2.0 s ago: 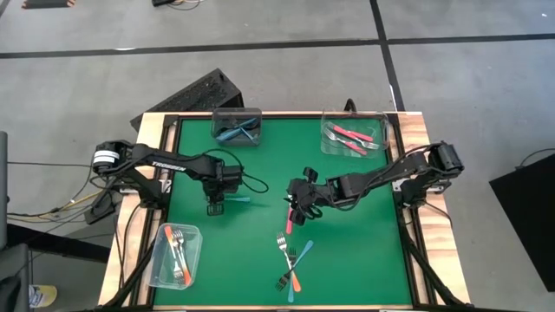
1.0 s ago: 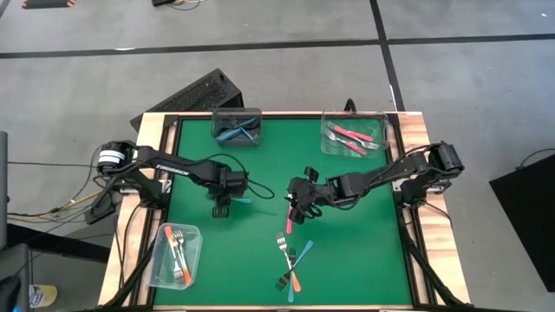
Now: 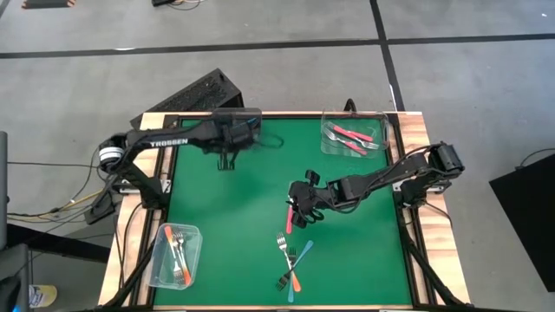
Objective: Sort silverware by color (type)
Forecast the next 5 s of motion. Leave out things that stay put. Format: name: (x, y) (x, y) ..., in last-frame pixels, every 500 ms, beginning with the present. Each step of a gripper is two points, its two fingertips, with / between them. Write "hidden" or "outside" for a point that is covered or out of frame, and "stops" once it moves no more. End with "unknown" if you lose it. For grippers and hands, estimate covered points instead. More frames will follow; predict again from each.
pink-handled fork: (290, 208) (290, 208) (290, 208) (290, 208) (290, 208) (293, 208) (306, 207) (307, 200) (308, 189) (325, 166) (342, 143)
robot's left gripper: (227, 143)/(227, 143) (230, 114)/(230, 116) (239, 130)/(241, 136) (256, 165)/(257, 169) (244, 166)/(245, 170) (244, 166)/(245, 171) (242, 172)/(243, 176) (236, 187)/(237, 191) (237, 193)/(238, 198) (243, 201)/(243, 205) (246, 199)/(247, 204)
robot's right gripper: (286, 203)/(289, 194) (288, 206)/(291, 197) (293, 201)/(298, 193) (291, 193)/(297, 191) (286, 198)/(292, 196) (288, 210)/(295, 206) (305, 207)/(308, 206) (303, 195)/(305, 194) (300, 191)/(301, 189) (332, 160)/(333, 158) (346, 145)/(346, 142)

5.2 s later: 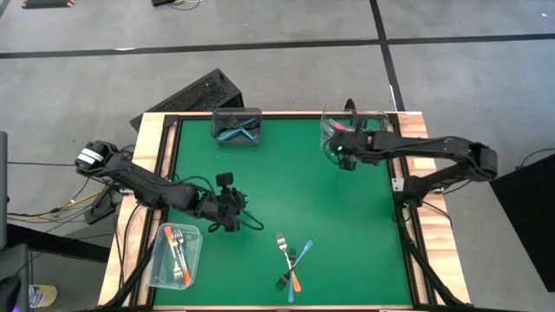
blue-handled black fork: (295, 265) (295, 265) (295, 265) (295, 265) (295, 265) (295, 265) (298, 260) (314, 231) (303, 192) (293, 184) (283, 178)
orange-handled fork: (289, 262) (289, 262) (289, 262) (289, 262) (289, 262) (289, 262) (292, 258) (310, 239) stops
robot's left gripper: (247, 196)/(247, 201) (248, 195)/(248, 199) (250, 192)/(250, 196) (250, 193)/(251, 197) (254, 191)/(255, 196) (257, 190)/(258, 195) (257, 190)/(258, 195) (252, 188)/(253, 193) (258, 181)/(260, 186) (267, 172)/(271, 182) (263, 162)/(269, 171)
robot's right gripper: (344, 139)/(345, 137) (351, 130)/(352, 127) (348, 130)/(355, 123) (321, 181)/(323, 173) (306, 237)/(305, 228) (300, 265)/(297, 255) (298, 265)/(296, 259) (319, 235)/(319, 234) (304, 189)/(305, 188) (294, 184)/(294, 184) (284, 178)/(284, 178)

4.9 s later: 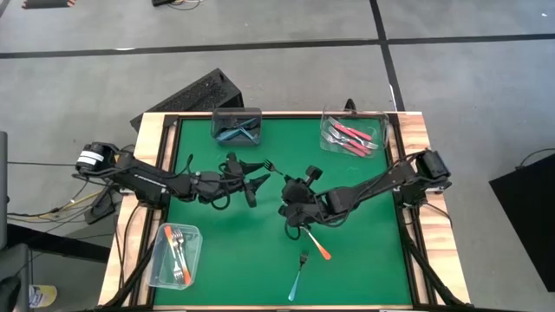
blue-handled black fork: (285, 177) (273, 182) (261, 186) (199, 203) (179, 237) (183, 239) hidden hidden hidden hidden (198, 242)
clear plastic container: (175, 257) (175, 257) (175, 257) (175, 257) (175, 257) (175, 257) (175, 257) (177, 256) (181, 253) (185, 253) (190, 242)
robot's left gripper: (265, 164)/(270, 173) (264, 162)/(267, 167) (255, 174)/(255, 174) (194, 213)/(194, 213) (184, 229)/(184, 231) (192, 224)/(195, 229) (187, 243)/(190, 247) (188, 247)/(191, 252) (191, 249)/(193, 251) (194, 248)/(194, 248) (190, 247)/(190, 247)
robot's right gripper: (285, 178)/(285, 178) (285, 179)/(285, 179) (285, 186)/(289, 179) (286, 201)/(292, 192) (291, 205)/(296, 196) (293, 206)/(299, 197) (295, 204)/(302, 196) stops

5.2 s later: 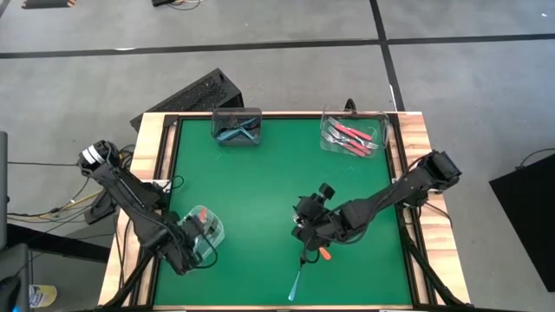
clear plastic container: (193, 237) (192, 238) (192, 239) (199, 238) (207, 236) (216, 234) (221, 232) (225, 230) (228, 224) (229, 224) (233, 218)
robot's left gripper: (192, 241)/(192, 241) (206, 236)/(208, 238) (201, 231)/(207, 239) (205, 237)/(205, 237) (223, 243)/(223, 243) (224, 242)/(224, 242) (226, 241)/(226, 241) (230, 235)/(230, 235) (229, 220)/(229, 220) (227, 218)/(227, 218) (229, 212)/(229, 212)
robot's right gripper: (294, 205)/(300, 196) (282, 213)/(287, 204) (276, 214)/(280, 205) (247, 228)/(249, 218) (247, 243)/(244, 233) (249, 243)/(244, 235) (250, 246)/(245, 239) (251, 245)/(251, 244) (254, 243)/(254, 243) (255, 240)/(255, 239) (262, 234)/(262, 234)

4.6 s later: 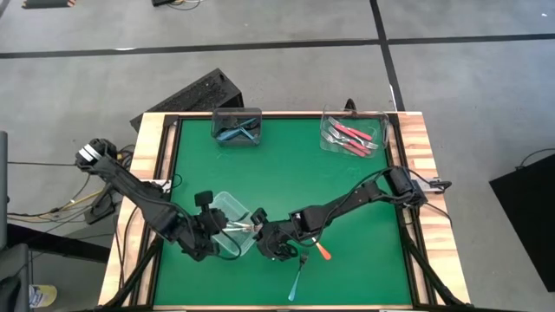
blue-handled black fork: hidden hidden (212, 217) (208, 213) (208, 212) (216, 197) (223, 192) (214, 208) (204, 200) (211, 154) (229, 127)
clear plastic container: (229, 224) (234, 216) (238, 206) (237, 202) (222, 211) (207, 219) (206, 219) (201, 221) (195, 223) stops
robot's left gripper: (227, 219)/(227, 219) (229, 214)/(229, 214) (227, 210)/(227, 210) (225, 205)/(225, 205) (224, 205)/(224, 205) (227, 191)/(227, 191) (239, 176)/(239, 176) (222, 205)/(222, 205) (214, 199)/(214, 199) (220, 144)/(220, 144) (231, 118)/(231, 118)
robot's right gripper: (255, 239)/(254, 239) (262, 233)/(261, 232) (256, 225)/(255, 218) (262, 187)/(266, 177) (246, 208)/(248, 202) (240, 234)/(240, 228) (252, 229)/(252, 223) (264, 217)/(264, 211) (267, 214)/(267, 208) (278, 208)/(278, 202) (285, 197)/(285, 192)

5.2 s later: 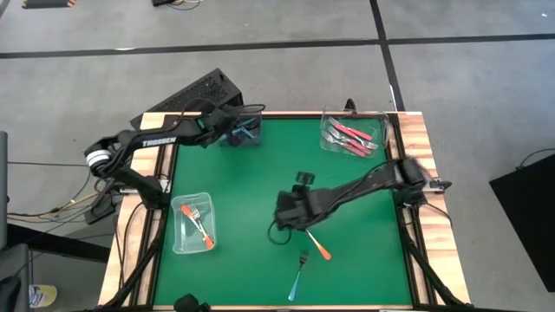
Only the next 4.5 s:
orange-handled fork: (311, 237) (311, 237) (311, 236) (311, 236) (311, 218) (304, 200) (280, 209) (253, 223) (225, 231) (199, 227)
robot's left gripper: (231, 117)/(232, 118) (234, 102)/(240, 111) (251, 148)/(255, 158) (258, 175)/(261, 187) (252, 182)/(256, 194) (274, 191)/(277, 203) (277, 179)/(280, 188) (270, 182)/(270, 182) (203, 206)/(203, 206) (184, 198)/(184, 198)
robot's right gripper: (292, 193)/(293, 188) (314, 187)/(317, 182) (308, 218)/(312, 211) (305, 236)/(309, 229) (312, 222)/(313, 221) (297, 194)/(297, 193) (294, 193)/(295, 192) (292, 201)/(294, 197) (300, 211)/(301, 206) (294, 216)/(295, 211)

